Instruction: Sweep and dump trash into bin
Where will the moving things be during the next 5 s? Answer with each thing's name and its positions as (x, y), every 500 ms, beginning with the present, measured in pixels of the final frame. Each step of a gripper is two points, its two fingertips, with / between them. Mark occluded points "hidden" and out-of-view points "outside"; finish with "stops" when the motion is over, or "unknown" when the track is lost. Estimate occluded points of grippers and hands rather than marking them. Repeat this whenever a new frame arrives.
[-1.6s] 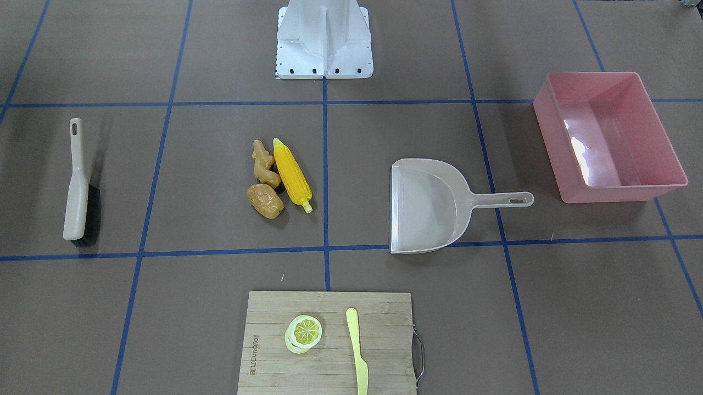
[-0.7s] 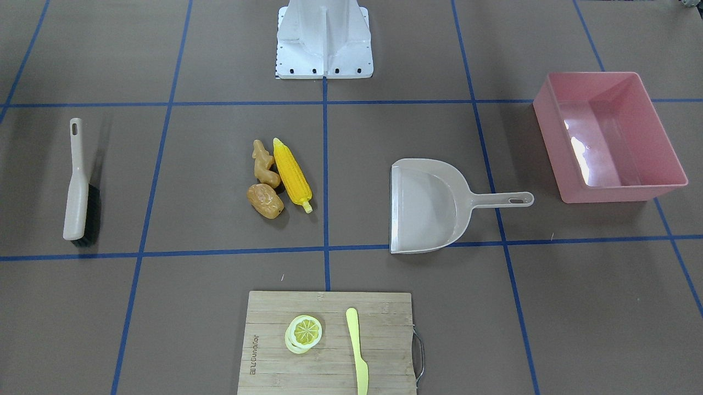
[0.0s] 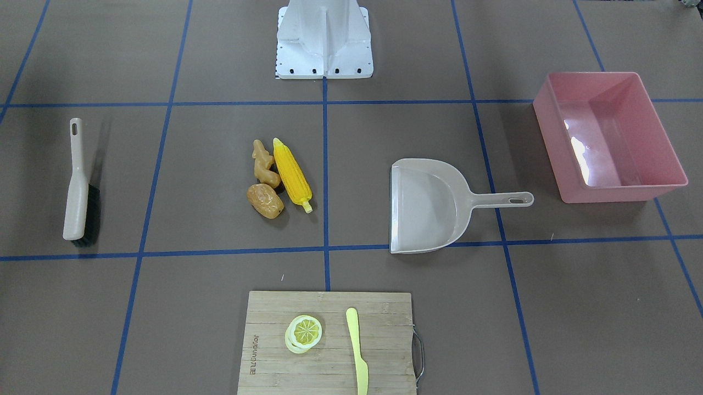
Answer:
white hand brush with black bristles: (79, 191) (79, 191) (79, 191) (79, 191) (79, 191) (76, 194) (88, 184) (103, 172) (160, 164) (193, 164) (204, 171)
robot's left gripper: outside outside outside outside/(697, 140) (686, 168)/(636, 147) (610, 167)/(571, 137) (557, 177)/(529, 143) (522, 204)/(505, 168) (512, 217)/(500, 182) (495, 219)/(486, 184) (485, 207)/(482, 195)
robot's right gripper: outside (43, 146)/outside (80, 140)/(33, 140) (93, 145)/(49, 145) (94, 147)/(63, 148) (91, 150)/(79, 150) (98, 147)/(85, 148) (122, 126)/(110, 128) (181, 113)/(170, 115) (210, 120)/(200, 122) (225, 133)/(215, 134)

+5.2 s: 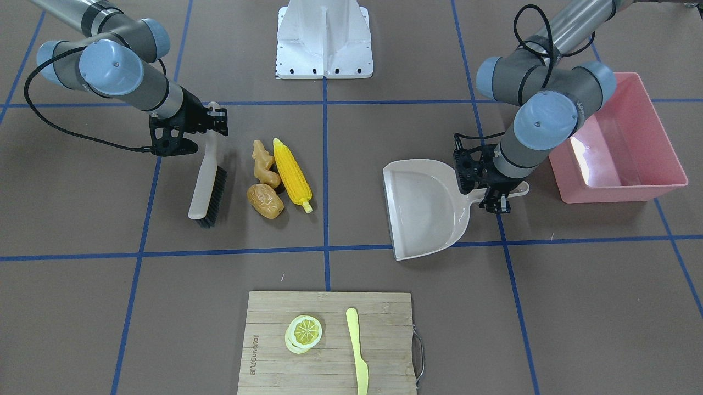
white hand brush with black bristles: (208, 173) (223, 168) (239, 162) (247, 161) (254, 161) (261, 164) (266, 167) (272, 171) (267, 173) (256, 173) (245, 173)
white dustpan: (434, 205) (406, 195) (377, 185) (366, 179) (363, 176) stops
yellow corn cob: (292, 174) (293, 174) (294, 173) (301, 172) stops
tan ginger root: (265, 165) (266, 165) (268, 165) (273, 164) (280, 163) (283, 162) stops
brown potato: (265, 201) (266, 201) (268, 201) (273, 202) (279, 203) (283, 204) (287, 207) stops
robot's left gripper: (480, 200)/(480, 200) (458, 198)/(458, 198) (423, 183)/(423, 183) (409, 176)/(409, 176) (407, 175)/(407, 175) (406, 174)/(406, 174) (406, 173)/(406, 173) (409, 172)/(409, 172) stops
robot's right gripper: (228, 133)/(218, 134) (243, 124)/(234, 125) (256, 121)/(246, 122) (264, 122)/(254, 123) (270, 121)/(261, 123) (275, 122)/(266, 123) (286, 126)/(276, 128) (291, 131)/(281, 132) (285, 137)/(275, 138) (263, 132)/(253, 134) (268, 126)/(257, 129)

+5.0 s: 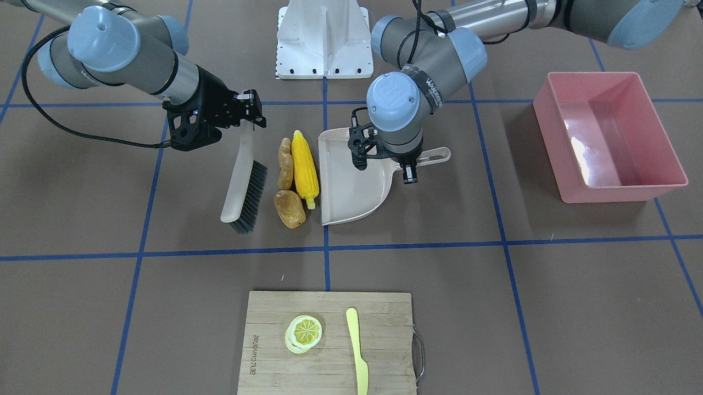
white hand brush with black bristles: (244, 173) (248, 171) (246, 168) (252, 164) (281, 163) (310, 162) (323, 158) (322, 153) (307, 162) (283, 178) (260, 194)
yellow corn cob: (305, 169) (305, 169) (305, 169) (311, 168) (330, 164) (349, 160) (352, 163) (341, 171) (340, 173) (343, 170) (347, 168)
tan ginger root: (286, 163) (286, 163) (286, 163) (291, 164) (313, 165) (334, 166) (342, 178) (339, 197) (339, 204) stops
brown potato: (290, 208) (290, 208) (290, 208) (292, 209) (298, 213) (304, 217) stops
robot's right gripper: (269, 126)/(259, 129) (268, 126)/(259, 131) (258, 128)/(250, 132) (257, 117)/(250, 122) (275, 110)/(268, 114) (310, 119)/(303, 123) (335, 115)/(328, 120) (331, 107)/(324, 112) (325, 100)/(317, 105) (284, 121)/(276, 126) (255, 145)/(248, 151)

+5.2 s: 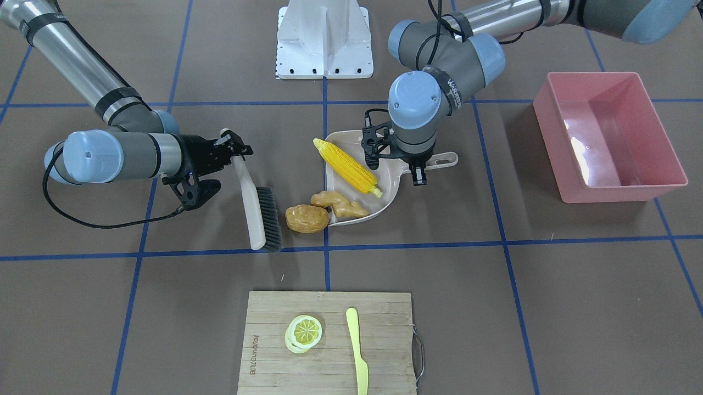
white hand brush with black bristles: (252, 200) (269, 192) (287, 184) (304, 176) (318, 163) (319, 157) (310, 158) (287, 168) (214, 189) (153, 203) (123, 199)
white dustpan: (370, 176) (371, 176) (372, 176) (372, 178) (369, 181) (364, 187) (359, 192) (364, 195) (405, 195) (450, 188) (508, 161)
yellow corn cob: (348, 167) (349, 167) (351, 167) (353, 166) (357, 164) (357, 167) (351, 173) (351, 176) (385, 174) (424, 165) (478, 139)
tan ginger root: (339, 204) (343, 200) (347, 197) (352, 193) (360, 189) (360, 191) (355, 195) (360, 198) (402, 196) (449, 186) (506, 159)
brown potato: (306, 218) (317, 214) (328, 209) (339, 206) (351, 205) (352, 210) (348, 215) (357, 218) (406, 218) (459, 209) (521, 182)
robot's left gripper: (415, 170)/(415, 170) (415, 171)/(415, 171) (416, 171)/(416, 171) (417, 172)/(417, 172) (415, 177)/(415, 177) (409, 183)/(409, 183) (404, 186)/(404, 186) (406, 191)/(406, 191) (442, 193)/(442, 193) (495, 170)/(495, 170) (553, 135)/(553, 135)
robot's right gripper: (254, 151)/(247, 157) (262, 152)/(255, 158) (278, 143)/(271, 149) (301, 132)/(294, 137) (318, 119)/(311, 124) (324, 113)/(317, 118) (324, 113)/(316, 118) (306, 121)/(298, 126) (257, 139)/(248, 143) (188, 149)/(180, 151) (147, 143)/(140, 143)

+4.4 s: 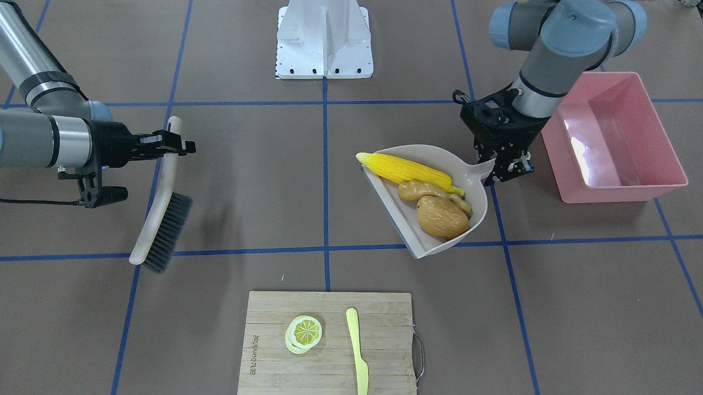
white hand brush with black bristles: (161, 204) (132, 200) (102, 197) (72, 193) (67, 193) (69, 192) stops
white dustpan: (434, 195) (491, 169) (549, 143) (606, 116) (642, 95) (659, 83) (663, 78) (666, 73) (664, 73) stops
yellow corn cob: (409, 172) (463, 146) (517, 120) (571, 94) (613, 71) (632, 61) (640, 59) (646, 57) (646, 59) (634, 82) (614, 120)
tan ginger root: (433, 194) (490, 167) (546, 139) (603, 112) (640, 90) (658, 78) (665, 75) (669, 73) (658, 77) (641, 91) (618, 113)
brown potato: (442, 217) (503, 189) (565, 162) (626, 134) (666, 113) (679, 100) (685, 95) (689, 91) (683, 93) (662, 114) (630, 148)
robot's left gripper: (480, 179)/(480, 179) (534, 144)/(534, 144) (604, 116)/(604, 116) (646, 92)/(646, 92) (671, 72)/(671, 72) (687, 64)/(687, 64) (700, 55)/(700, 55) outside outside outside (702, 11)/(702, 11)
robot's right gripper: (203, 149)/(195, 151) (157, 145)/(149, 145) (131, 141)/(124, 140) (116, 148)/(109, 146) (112, 150)/(105, 147) (118, 150)/(111, 147) (123, 151)/(112, 146) (125, 152)/(110, 146) (121, 156)/(97, 145) (86, 166)/(65, 153) (17, 173)/(5, 158)

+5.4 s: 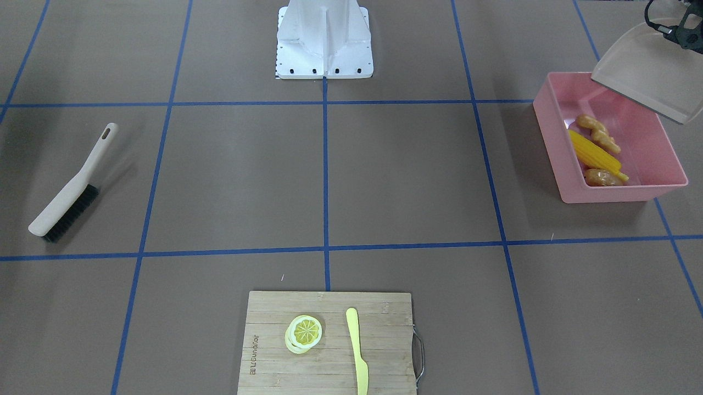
white dustpan: (660, 67) (678, 78) (695, 88) (674, 108) (621, 134) (552, 138) (474, 130) (439, 130) (419, 133) (399, 136) (394, 139)
robot's left gripper: outside outside outside (701, 46)/(701, 46) (662, 84)/(662, 84) (579, 108)/(579, 108) (512, 121)/(512, 121) (493, 125)/(493, 125) (481, 133)/(481, 133) (445, 136)/(445, 136) (431, 139)/(431, 139)

